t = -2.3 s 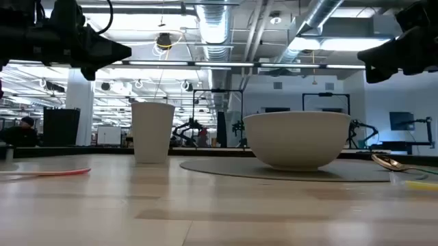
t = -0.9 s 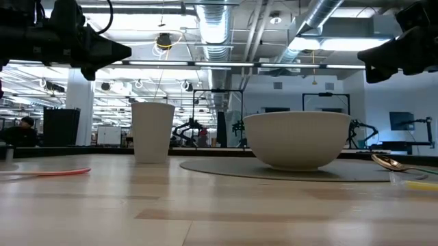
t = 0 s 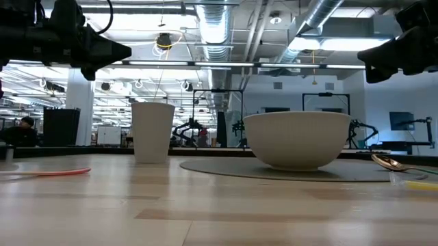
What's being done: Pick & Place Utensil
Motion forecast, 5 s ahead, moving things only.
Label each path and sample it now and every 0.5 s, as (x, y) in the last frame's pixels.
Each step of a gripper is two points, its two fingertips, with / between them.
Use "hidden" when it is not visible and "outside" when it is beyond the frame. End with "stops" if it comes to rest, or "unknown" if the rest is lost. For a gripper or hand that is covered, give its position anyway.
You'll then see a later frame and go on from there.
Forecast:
robot's left gripper: (132, 52)/(132, 50) (132, 52)/(132, 51) (132, 52)/(132, 50) (132, 52)/(132, 50) (132, 51)/(132, 50) (132, 51)/(131, 49) (133, 57)/(133, 52) (133, 55)/(132, 49) (150, 25)/(147, 17) (179, 6)/outside (159, 6)/outside
robot's right gripper: (359, 56)/(359, 56) (359, 56)/(359, 56) (359, 56)/(359, 56) (359, 56)/(359, 56) (359, 56)/(359, 56) (359, 56)/(359, 56) (359, 56)/(359, 56) (359, 56)/(359, 56) (359, 56)/(359, 56) (359, 53)/(359, 53) (347, 31)/(347, 31)

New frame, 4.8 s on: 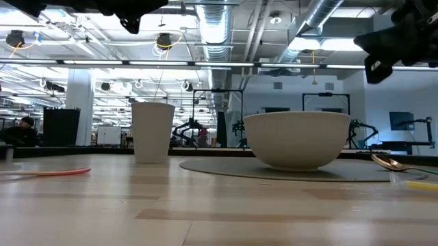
robot's left gripper: (167, 0)/outside (151, 3)/outside (146, 17)/(147, 14) (145, 17)/(147, 14) (145, 17)/(147, 14) (145, 17)/(147, 14) (145, 17)/(147, 14) (145, 17)/(147, 14) (145, 17)/(147, 14) (145, 14)/(147, 11) (145, 14)/(147, 11)
robot's right gripper: (354, 40)/(354, 40) (356, 11)/(356, 11) outside/(333, 4) (316, 72)/(302, 80) (310, 122)/(301, 124) (300, 116)/(299, 117) (296, 118)/(296, 118) (308, 115)/(307, 115) (302, 68)/(292, 77) (392, 93)/(394, 102) (425, 155)/outside

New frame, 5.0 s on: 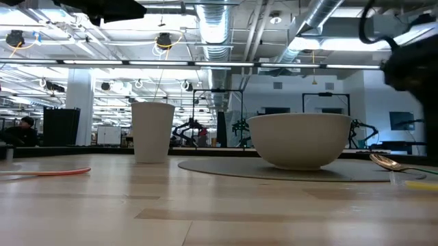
green-handled gold spoon: (411, 168) (411, 168) (407, 168) (405, 137) (386, 84) (330, 68) (328, 96) (327, 125) stops
robot's left gripper: (145, 14)/(147, 11) (146, 13)/(148, 10) (146, 13)/(148, 10) (146, 11)/(148, 8) (146, 9)/(148, 5) (146, 9)/(148, 6) (146, 10)/(148, 6) (146, 10)/(148, 7) (146, 9)/(147, 5) outside (82, 78)/(76, 63)
robot's right gripper: (425, 155)/outside (437, 165)/outside (435, 186)/outside outside (385, 41)/(385, 42) (327, 73)/(328, 73) (315, 107)/(318, 108) (304, 111)/(311, 115) (265, 68)/(269, 73) (291, 2)/(292, 7) (300, 35)/(301, 38)

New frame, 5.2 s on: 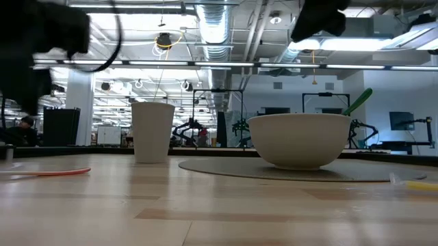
white ribbed bowl: (300, 140) (300, 140) (300, 140) (300, 140) (300, 140) (300, 140) (300, 140) (296, 140) (286, 140) (276, 139) (272, 139)
green-handled gold spoon: (327, 126) (327, 126) (327, 126) (327, 126) (327, 126) (327, 126) (327, 126) (324, 125) (302, 123) (279, 122) (271, 120)
red-handled fork: (29, 174) (29, 174) (81, 119) (140, 66) (218, 30) (274, 43) (298, 83) (300, 98) (296, 104) (292, 110) (296, 115)
robot's left gripper: (33, 119)/(24, 101) outside (66, 129)/(66, 129) (164, 53)/(164, 53) (225, 4)/(225, 4) (281, 20)/(281, 20) (301, 74)/(301, 74) (300, 93)/(300, 93) (295, 105)/(295, 104) (291, 107)/(291, 107) (291, 109)/(291, 108)
robot's right gripper: (292, 39)/(293, 42) (287, 39)/(287, 42) (289, 35)/(290, 38) (289, 35)/(290, 38) (294, 40)/(294, 43) (324, 52)/(326, 53) (335, 39)/(337, 41) (334, 62)/(336, 63) (326, 79)/(328, 80) (324, 78)/(326, 79) (322, 77)/(324, 78)

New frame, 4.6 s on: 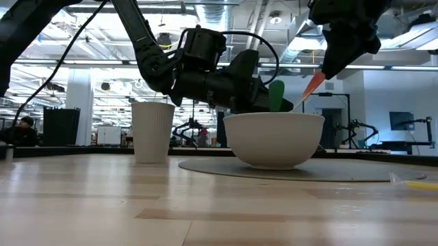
green-handled gold spoon: (274, 122) (270, 120) (265, 119) (259, 122) stops
red-handled fork: (292, 111) (298, 116) (304, 120) stops
white ribbed cup: (152, 132) (152, 132) (152, 132) (152, 132) (152, 132) (152, 132) (146, 130) (198, 65) (253, 84) (278, 115) (294, 134)
robot's left gripper: (291, 107)/(291, 107) (292, 109)/(292, 109) (294, 108)/(294, 108) (290, 115)/(290, 115) (270, 67)/(270, 66) (174, 71)/(174, 67) (147, 113)/(147, 113) (197, 40)/(197, 39) (255, 69)/(256, 69) (293, 102)/(293, 101) (293, 107)/(294, 107)
robot's right gripper: (322, 78)/(325, 79) (321, 77)/(323, 78) (320, 80)/(322, 81) (320, 80)/(322, 81) (322, 78)/(323, 79) (291, 48)/(292, 51) (285, 48)/(286, 51) (284, 49)/(286, 52) (318, 62)/(319, 64) (343, 50)/(344, 51) (341, 52)/(342, 53)

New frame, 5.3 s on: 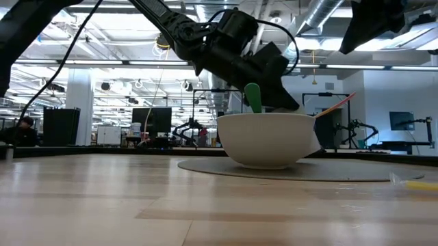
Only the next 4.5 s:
wrapped yellow straw: (423, 185) (423, 185) (423, 185) (423, 185) (423, 185) (423, 185) (424, 186) (400, 102) (349, 39) (311, 42)
robot's left gripper: (296, 107)/(297, 107) (294, 107)/(298, 106) (281, 55)/(284, 51) outside (194, 1)/outside (192, 15)/(192, 9) (193, 15)/(192, 9) stops
robot's right gripper: (341, 52)/(342, 53) (340, 52)/(342, 53) (343, 49)/(344, 51) (407, 39)/(405, 45) outside outside outside (401, 124)/(400, 125) outside outside

